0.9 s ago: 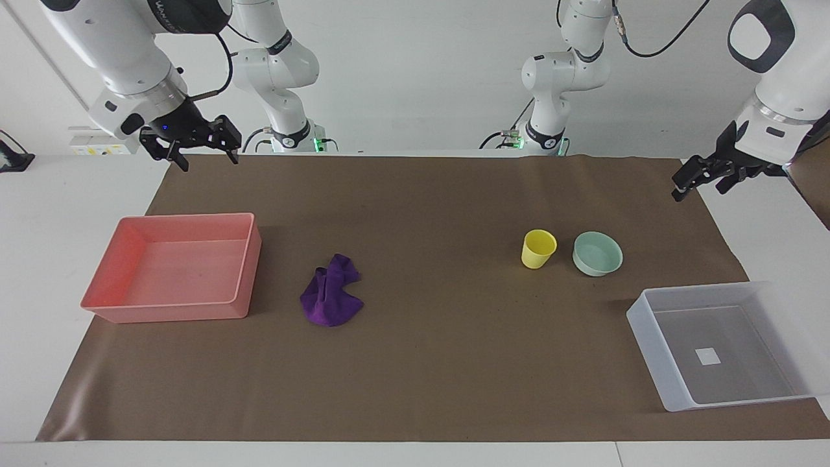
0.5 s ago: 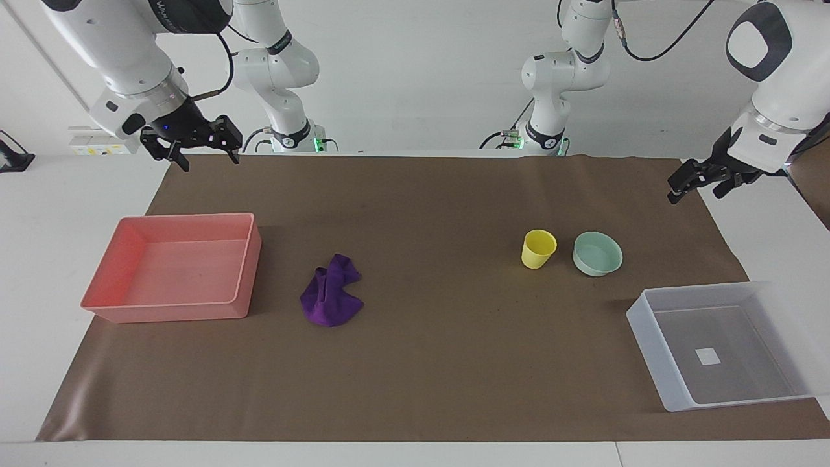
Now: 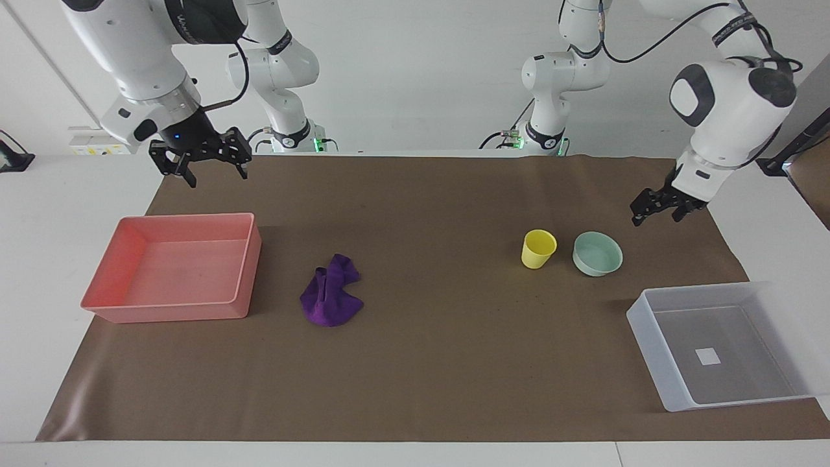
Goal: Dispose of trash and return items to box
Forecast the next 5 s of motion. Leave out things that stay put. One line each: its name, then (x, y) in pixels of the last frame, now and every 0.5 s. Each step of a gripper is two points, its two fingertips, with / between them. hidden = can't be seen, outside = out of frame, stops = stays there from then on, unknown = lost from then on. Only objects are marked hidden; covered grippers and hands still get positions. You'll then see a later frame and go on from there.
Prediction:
purple cloth: (331, 293) (331, 293) (331, 293) (331, 293) (327, 288) (269, 246) (183, 240) (193, 262) (202, 275) stops
green bowl: (597, 253) (597, 253) (593, 251) (631, 233) (707, 329) (699, 352) stops
yellow cup: (538, 248) (538, 248) (538, 248) (538, 248) (538, 248) (538, 248) (538, 248) (538, 248) (538, 248) (547, 252) (654, 301)
robot's left gripper: (638, 224)/(675, 219) (603, 250)/(633, 246) (611, 252)/(613, 252) (666, 232)/(667, 232) (724, 320)/(725, 320) (712, 343)/(726, 335) (649, 249)/(683, 238) (555, 244)/(586, 238) (549, 248)/(571, 242) (559, 249)/(560, 249) (697, 259)/(698, 258)
robot's right gripper: (196, 184)/(243, 176) (261, 248)/(304, 241) (309, 290)/(345, 284) (319, 295)/(336, 293) (319, 288)/(323, 287) (261, 244)/(265, 244) (173, 236)/(178, 236) (181, 259)/(186, 259) (183, 270)/(200, 269) (176, 259)/(215, 254) (184, 226)/(227, 221)

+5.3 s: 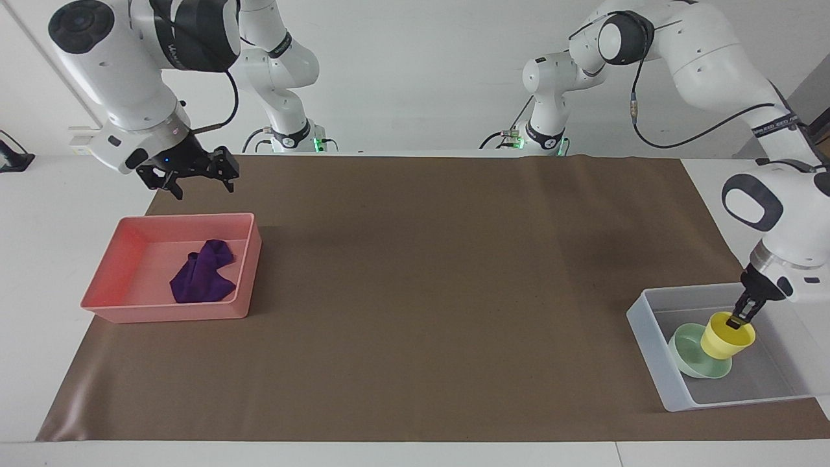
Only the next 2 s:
yellow cup: (726, 335) (720, 354) stops
robot's left gripper: (734, 324)/(735, 322) (723, 343)/(731, 335) (687, 267)/(721, 254) (645, 197)/(688, 192) (663, 206)/(709, 202)
robot's right gripper: (183, 196)/(229, 190) (180, 166)/(228, 160) stops

